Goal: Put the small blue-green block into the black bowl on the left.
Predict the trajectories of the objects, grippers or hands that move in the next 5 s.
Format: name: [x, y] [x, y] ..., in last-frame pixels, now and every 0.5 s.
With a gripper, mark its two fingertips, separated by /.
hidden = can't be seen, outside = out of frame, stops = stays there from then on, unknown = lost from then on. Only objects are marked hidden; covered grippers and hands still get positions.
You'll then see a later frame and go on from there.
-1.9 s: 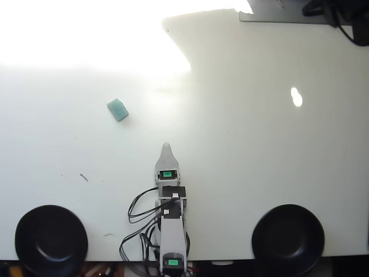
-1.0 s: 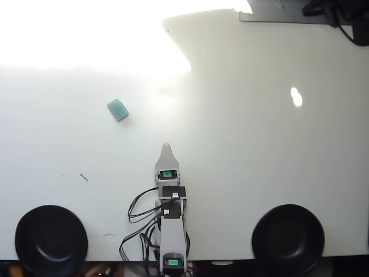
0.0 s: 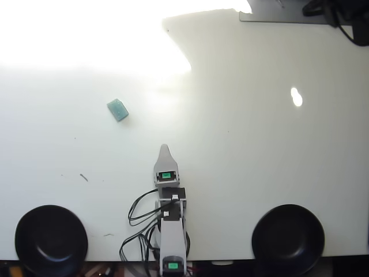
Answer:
small blue-green block: [118, 110] [118, 110] [118, 110] [118, 110] [118, 110] [118, 110] [118, 110] [116, 107] [84, 128] [57, 174] [51, 230]
gripper: [168, 140]/[168, 159] [160, 142]/[163, 159] [129, 135]/[145, 146] [112, 126]/[135, 128] [101, 114]/[125, 113] [99, 104]/[123, 102] [100, 102]/[122, 101] [105, 101]/[116, 100] [70, 121]/[80, 116] [40, 177]/[48, 169] [32, 243]/[36, 232]

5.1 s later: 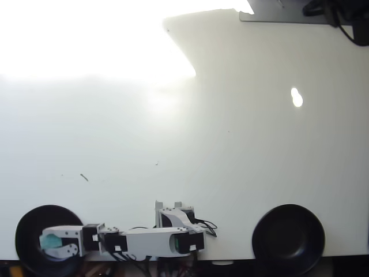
small blue-green block: [51, 242] [53, 246] [47, 232] stops
gripper: [34, 250]/[37, 239] [37, 255]/[40, 244] [35, 263]/[41, 243] [31, 205]/[44, 195] [76, 132]/[86, 135] [134, 118]/[137, 130] [154, 129]/[154, 142] [166, 135]/[164, 148] [172, 135]/[168, 154] stops

